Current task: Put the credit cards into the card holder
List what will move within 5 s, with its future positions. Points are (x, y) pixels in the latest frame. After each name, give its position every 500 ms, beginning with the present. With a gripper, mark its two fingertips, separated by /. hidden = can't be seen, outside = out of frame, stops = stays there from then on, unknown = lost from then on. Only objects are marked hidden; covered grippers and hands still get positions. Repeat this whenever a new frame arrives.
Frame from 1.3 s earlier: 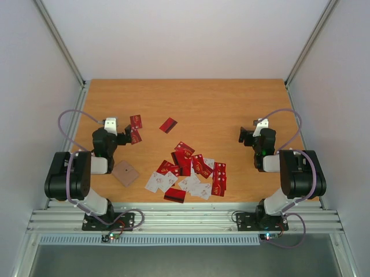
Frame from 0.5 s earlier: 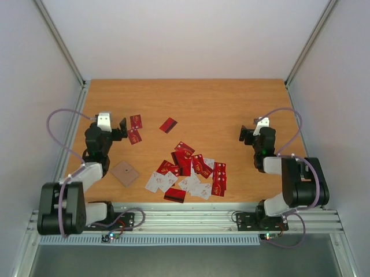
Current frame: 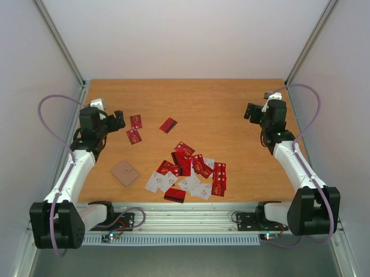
robot's left gripper: (101, 118)/(122, 113) (106, 137)/(126, 130) (119, 156)/(135, 150) (127, 168)/(142, 163) (136, 177)/(149, 174) (153, 179)/(162, 179) (163, 185)/(172, 186) (163, 189)/(174, 192) stops
robot's right gripper: (248, 105)/(270, 109) (247, 116)/(269, 123) (239, 131)/(257, 142) (220, 153)/(238, 162) (210, 173)/(230, 181) (189, 196)/(208, 201) (180, 199)/(196, 206) (179, 201)/(194, 208) (178, 200)/(192, 208) (177, 200)/(190, 207) (175, 200)/(187, 207)

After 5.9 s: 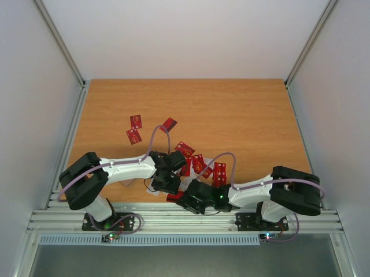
pink card holder: (125, 173) (125, 173) (125, 173) (125, 173) (125, 173) (125, 173) (125, 173) (126, 173) (127, 173) (127, 173) (131, 167)
red card with black stripe: (177, 197) (177, 197) (181, 194) (186, 192) stops
robot's left gripper: (166, 191)/(177, 194) (166, 191)/(177, 194) (165, 191)/(177, 194) (166, 181)/(182, 186) (123, 167)/(145, 165) (111, 181)/(123, 170) (116, 190)/(121, 182) (117, 185)/(122, 177) (119, 181)/(125, 172) (122, 183)/(125, 178) (124, 173)/(124, 173)
robot's right gripper: (177, 202)/(183, 206) (178, 202)/(182, 204) (180, 201)/(180, 201) (187, 197)/(187, 197) (190, 191)/(207, 197) (199, 184)/(221, 187) (203, 179)/(225, 178) (196, 169)/(219, 168) (194, 164)/(216, 165) (195, 158)/(216, 160) (189, 153)/(208, 153)

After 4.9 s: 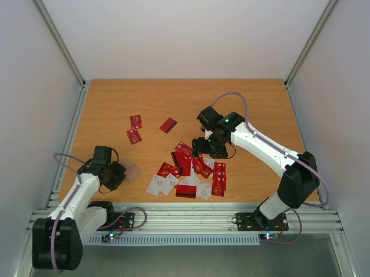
pink card holder: (128, 171) (139, 156) (150, 146) (162, 143) (165, 144) (166, 144) (166, 145) (161, 150) (157, 150) (156, 155) (156, 155)
robot's left gripper: (124, 176)/(124, 176) (128, 158)/(128, 158) (145, 147)/(145, 147) (157, 146)/(157, 146) (158, 147)/(159, 147) (160, 147)/(160, 147) (159, 147)/(160, 147) (154, 153)/(154, 153) (150, 152)/(152, 151) (142, 150)/(155, 149) (147, 152)/(164, 153)
robot's right gripper: (193, 157)/(212, 157) (178, 147)/(195, 145) (161, 147)/(175, 145) (160, 146)/(170, 145) (166, 147)/(174, 146) (170, 146)/(171, 146) (182, 148)/(183, 148) (172, 150)/(173, 150) (165, 148)/(165, 148) (170, 151)/(170, 151) (175, 155)/(175, 155)

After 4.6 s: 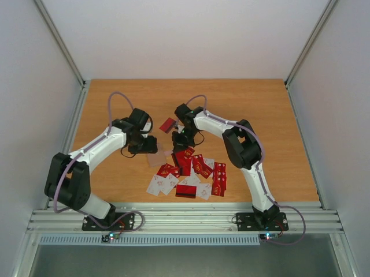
robot's left gripper: (144, 151)/(157, 150) (149, 151)/(166, 153) (149, 154)/(167, 157) (145, 152)/(162, 154) (135, 149)/(151, 151) (124, 156)/(137, 156) (129, 162)/(137, 161) (132, 161)/(139, 160) (133, 161)/(139, 159) (134, 161)/(141, 160) (127, 155)/(136, 152)
robot's right gripper: (174, 153)/(174, 153) (175, 155)/(175, 155) (175, 156)/(175, 156) (176, 155)/(176, 155) (176, 154)/(177, 154) (174, 148)/(174, 148) (172, 144)/(175, 145) (172, 138)/(180, 140) (164, 149)/(166, 149) (153, 154)/(156, 154) (149, 161)/(152, 162)

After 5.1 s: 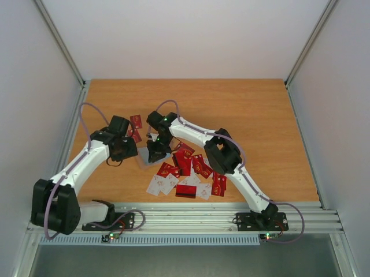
white patterned card: (156, 185) (156, 185) (156, 185) (156, 185) (156, 185) (156, 186) (156, 186) (156, 186) (155, 189) (151, 193) (136, 198)
red VIP card: (171, 173) (171, 173) (171, 173) (171, 173) (170, 173) (170, 173) (170, 174) (168, 178) (166, 181) (164, 183) (163, 185)
robot's left gripper: (127, 155)/(136, 152) (139, 157)/(146, 153) (142, 157)/(149, 154) (146, 154)/(153, 152) (153, 175)/(159, 174) (158, 184)/(162, 183) (159, 187)/(160, 187) (159, 188)/(160, 188) (160, 190)/(161, 190) (162, 190)/(163, 189) (163, 189)/(164, 189)
robot's right gripper: (150, 162)/(152, 162) (150, 161)/(153, 161) (158, 151)/(161, 151) (186, 164)/(193, 165) (176, 172)/(187, 175) (174, 176)/(185, 179) (172, 176)/(182, 178) (169, 176)/(179, 179) (168, 174)/(172, 175) (166, 177)/(168, 178) (164, 178)/(166, 179)

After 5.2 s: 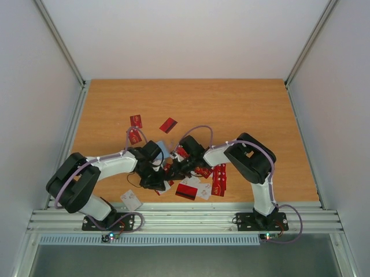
white patterned card: (162, 184) (159, 184) (160, 178) (162, 165) (165, 143) (162, 133) (161, 128) (160, 128) (160, 130) (169, 138) (164, 146)
robot's left gripper: (164, 189)/(165, 189) (160, 180)/(164, 179) (141, 175)/(153, 170) (142, 171)/(154, 163) (145, 155)/(153, 146) (153, 137)/(156, 130) (155, 131)/(156, 127) (155, 127)/(155, 125) (155, 128)/(155, 128) (166, 135)/(166, 135) (166, 139)/(166, 139)
robot's right gripper: (165, 180)/(165, 180) (163, 182)/(163, 182) (166, 175)/(166, 175) (168, 162)/(168, 162) (172, 139)/(172, 139) (169, 127)/(169, 127) (168, 123)/(168, 123) (168, 124)/(168, 124) (169, 117)/(173, 123) (191, 129)/(198, 133) (192, 134)/(199, 137)

